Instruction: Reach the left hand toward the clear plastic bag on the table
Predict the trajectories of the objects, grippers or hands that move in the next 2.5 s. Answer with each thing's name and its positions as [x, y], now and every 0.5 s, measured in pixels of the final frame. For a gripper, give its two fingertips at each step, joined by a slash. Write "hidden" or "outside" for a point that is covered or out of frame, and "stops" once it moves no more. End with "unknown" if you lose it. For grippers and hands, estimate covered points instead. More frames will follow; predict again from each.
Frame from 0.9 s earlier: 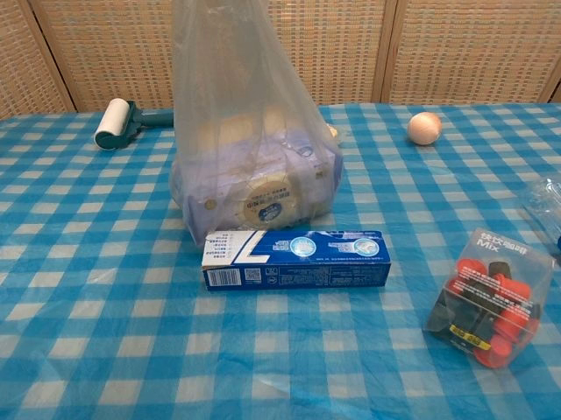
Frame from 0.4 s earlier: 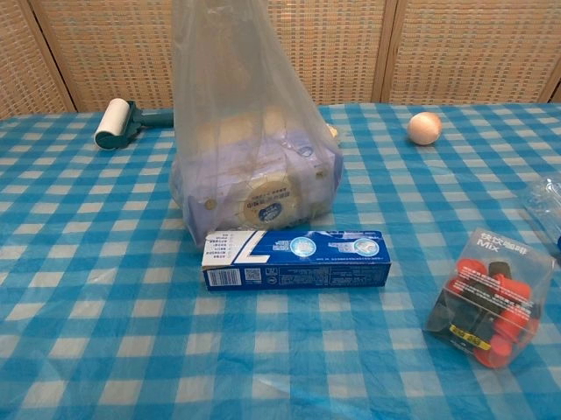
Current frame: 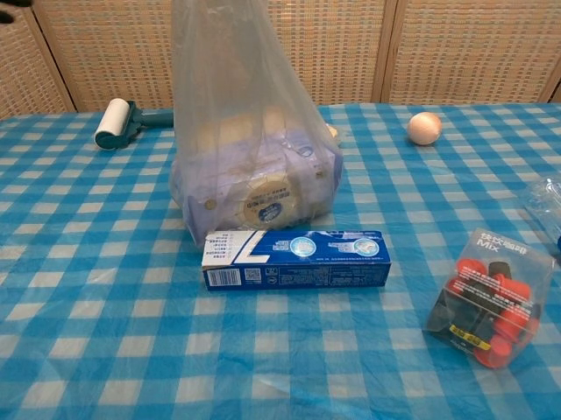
clear plastic bag with groceries: [246, 133] [245, 132] [253, 129] [258, 129] [264, 128] [255, 130]
left gripper: [12, 19]/[31, 3] [180, 49]/[195, 0] outside outside outside outside

